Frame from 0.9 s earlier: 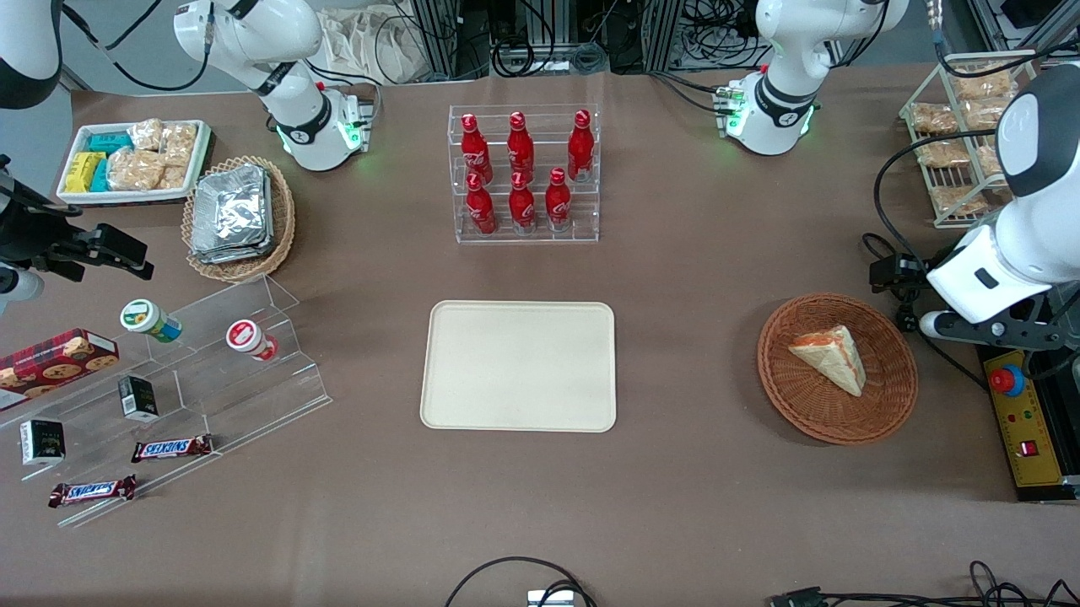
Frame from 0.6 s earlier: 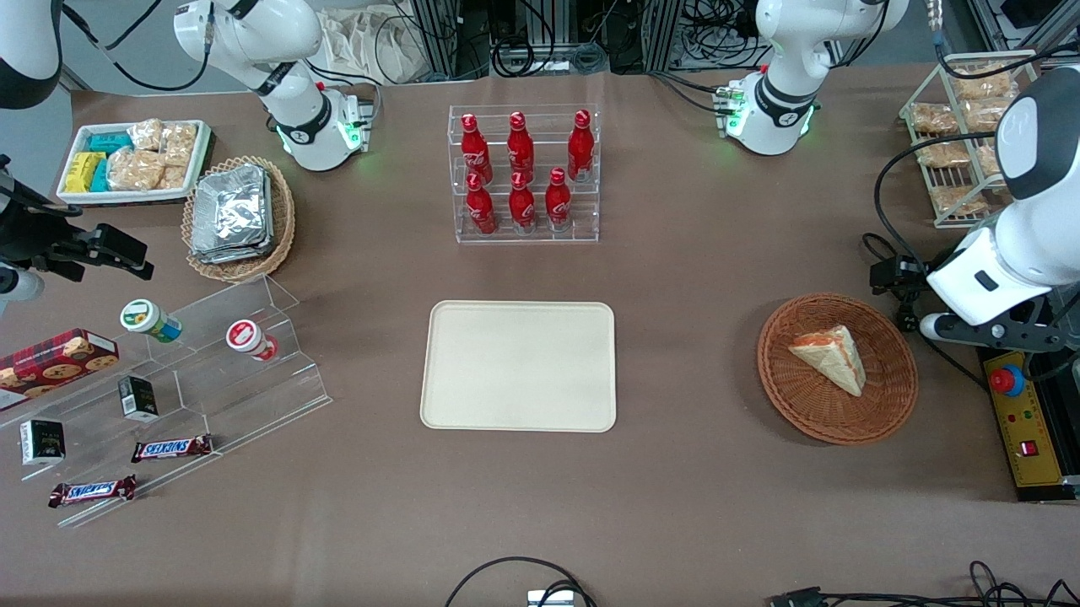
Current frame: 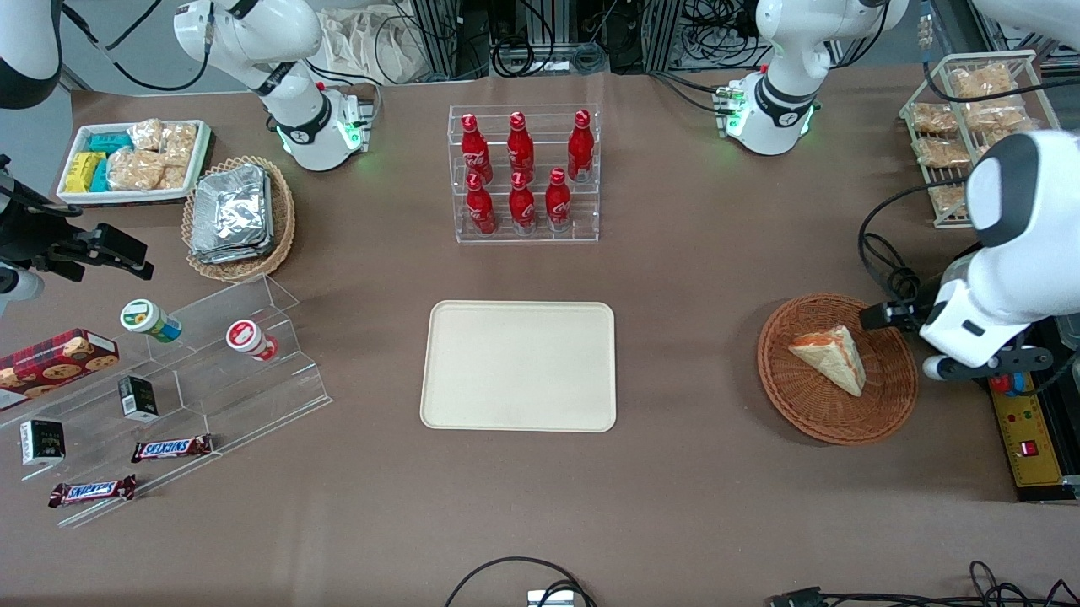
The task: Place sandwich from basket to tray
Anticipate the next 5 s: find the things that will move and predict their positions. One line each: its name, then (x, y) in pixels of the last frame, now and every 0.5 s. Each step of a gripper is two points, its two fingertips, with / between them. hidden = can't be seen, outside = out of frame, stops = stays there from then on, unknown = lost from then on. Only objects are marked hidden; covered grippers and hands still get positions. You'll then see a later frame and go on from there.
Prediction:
triangular sandwich: (830, 357) (830, 357) (830, 357) (830, 357) (830, 357) (830, 357) (838, 361) (740, 355) (633, 349) hidden hidden
gripper: (867, 325)/(927, 316) (858, 346)/(901, 317) (854, 359)/(878, 318) (840, 359)/(858, 317) (831, 358)/(848, 316) (826, 357)/(839, 327) (837, 357)/(843, 342) (784, 330)/(793, 324) (635, 320)/(644, 318) (594, 349)/(602, 347) (576, 353)/(605, 345)

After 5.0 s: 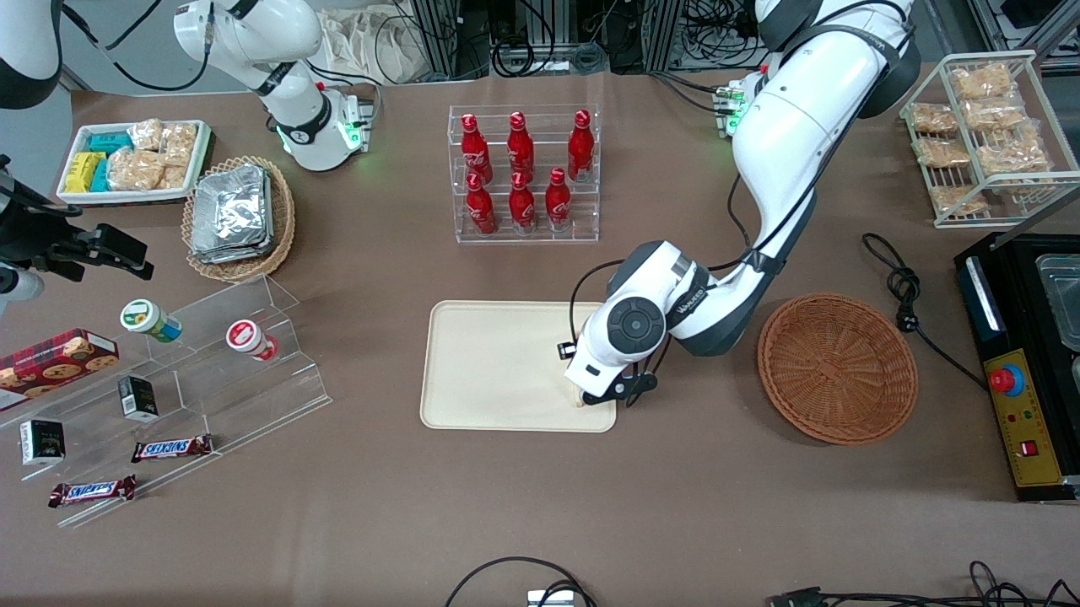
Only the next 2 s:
gripper: (575, 353)/(606, 345) (578, 343)/(626, 331) (619, 303)/(670, 288) (679, 271)/(732, 256) (790, 274)/(848, 263)

